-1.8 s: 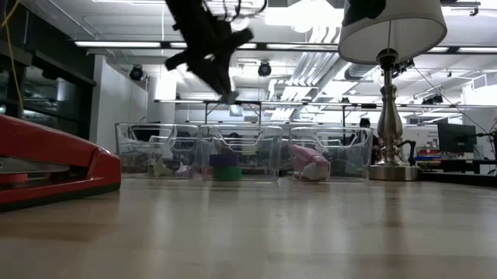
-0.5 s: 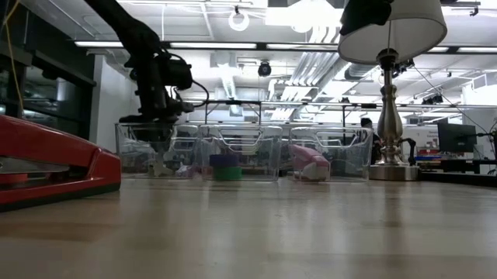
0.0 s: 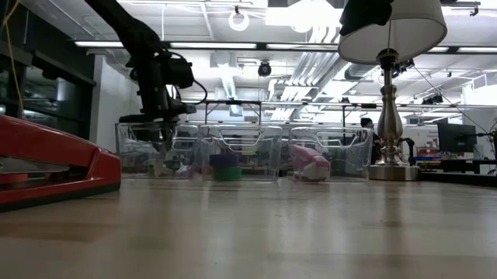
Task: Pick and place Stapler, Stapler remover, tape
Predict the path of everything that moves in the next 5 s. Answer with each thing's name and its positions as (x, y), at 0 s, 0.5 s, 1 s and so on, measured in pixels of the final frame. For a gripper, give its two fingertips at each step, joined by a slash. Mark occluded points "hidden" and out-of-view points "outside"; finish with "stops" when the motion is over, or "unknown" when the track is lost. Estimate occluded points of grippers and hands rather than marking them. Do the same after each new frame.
gray-blue staple remover: (165, 156) (166, 157) (166, 158) (166, 158) (166, 158) (167, 159) (171, 166) stops
robot's left gripper: (161, 150)/(168, 149) (160, 151)/(173, 148) (164, 133)/(176, 130) (150, 108)/(162, 105) (138, 98)/(146, 95) (119, 108)/(125, 105) (97, 123)/(102, 121) (80, 146)/(85, 145) (69, 162)/(75, 162) (65, 173)/(71, 175) (68, 176)/(72, 177)

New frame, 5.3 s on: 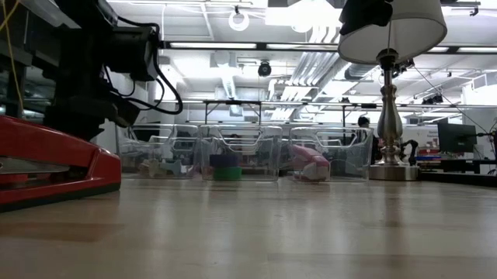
pink tape roll: hidden hidden hidden (115, 129) (174, 97) (214, 87) (230, 107) (236, 126) (236, 137) (234, 141) (238, 148)
robot's left gripper: (71, 176)/(72, 176) (70, 176)/(71, 177) (74, 170)/(75, 170) (109, 138)/(110, 137) (178, 93)/(180, 91) (225, 77)/(227, 75) (241, 103)/(242, 101) (244, 122)/(246, 120) (241, 134)/(244, 132) stops
robot's right gripper: (339, 24)/(341, 35) (340, 24)/(341, 35) (340, 24)/(341, 35) (340, 24)/(341, 35) (340, 24)/(341, 35) (338, 28)/(341, 37) (332, 30)/(337, 34) (331, 42)/(338, 47) (324, 44)/(333, 51) stops

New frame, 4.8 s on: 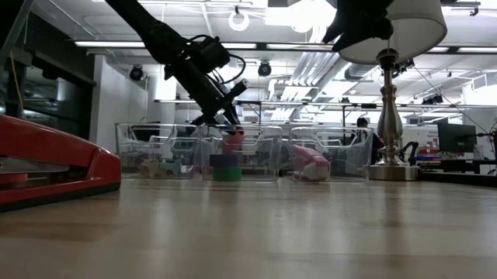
pink tape roll: (234, 142) (245, 156) (254, 168) stops
robot's left gripper: (240, 135)/(243, 133) (239, 136)/(244, 132) (238, 137)/(249, 129) (234, 114)/(244, 106) (217, 96)/(227, 91) (192, 89)/(200, 85) (171, 88)/(178, 84) (160, 86)/(167, 83) (151, 84)/(158, 81) (145, 82)/(151, 79) (139, 72)/(145, 70)

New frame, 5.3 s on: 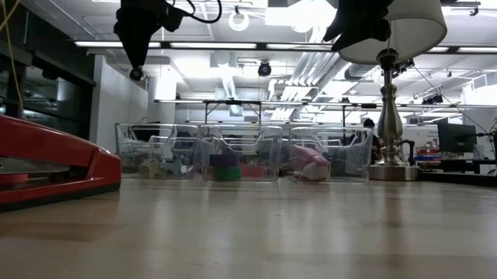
robot's left gripper: (136, 68)/(141, 66) (136, 68)/(141, 65) (133, 67)/(142, 63) (129, 59)/(142, 56) (121, 49)/(137, 46) (79, 56)/(101, 57) (5, 144)/(37, 147) outside/(15, 178) outside/(11, 177) (5, 177)/(22, 178) (1, 182)/(27, 184)
robot's right gripper: (325, 43)/(332, 51) (325, 43)/(332, 51) (325, 43)/(332, 52) (326, 44)/(332, 51) (327, 44)/(331, 51) (329, 43)/(329, 49) (330, 42)/(329, 48) (333, 43)/(331, 49) stops

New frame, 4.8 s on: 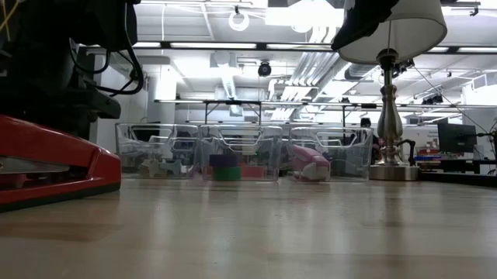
red tape roll: (9, 177) (17, 177) (20, 177) hidden (129, 118) (198, 102) (221, 103) (232, 121) (239, 132) (238, 136) (238, 148)
robot's left gripper: (5, 177)/(32, 178) outside/(22, 195) (5, 193)/(12, 193) (64, 152)/(69, 151) (156, 120)/(161, 117) (217, 98)/(220, 96) (234, 98)/(236, 95) (241, 124)/(243, 122) (257, 124)/(259, 122) (250, 136)/(253, 135) (242, 143)/(246, 142)
robot's right gripper: (335, 44)/(333, 50) (336, 45)/(333, 51) (336, 45)/(334, 51) (337, 46)/(334, 51) (337, 45)/(334, 51) (337, 45)/(334, 51) (336, 46)/(334, 51) (336, 46)/(334, 52) (335, 48)/(335, 53) (337, 52)/(338, 57) (338, 54)/(338, 59)

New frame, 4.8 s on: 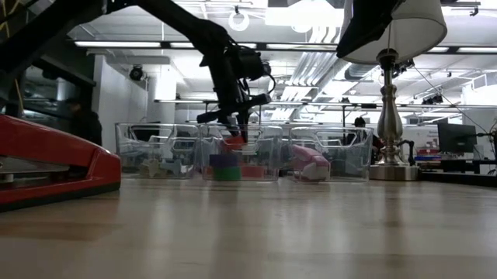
red tape roll: (234, 143) (245, 155) (256, 166) (255, 173) stops
robot's left gripper: (242, 143)/(244, 143) (245, 143)/(248, 142) (245, 143)/(251, 140) (235, 128)/(242, 124) (204, 109)/(211, 106) (177, 91)/(183, 90) (102, 103)/(110, 102) (12, 105)/(21, 104) outside outside outside
robot's right gripper: (338, 54)/(338, 58) (338, 54)/(338, 59) (338, 54)/(338, 59) (338, 54)/(338, 59) (343, 58)/(343, 62) (351, 61)/(350, 65) (350, 60)/(349, 65) (347, 58)/(349, 65) stops

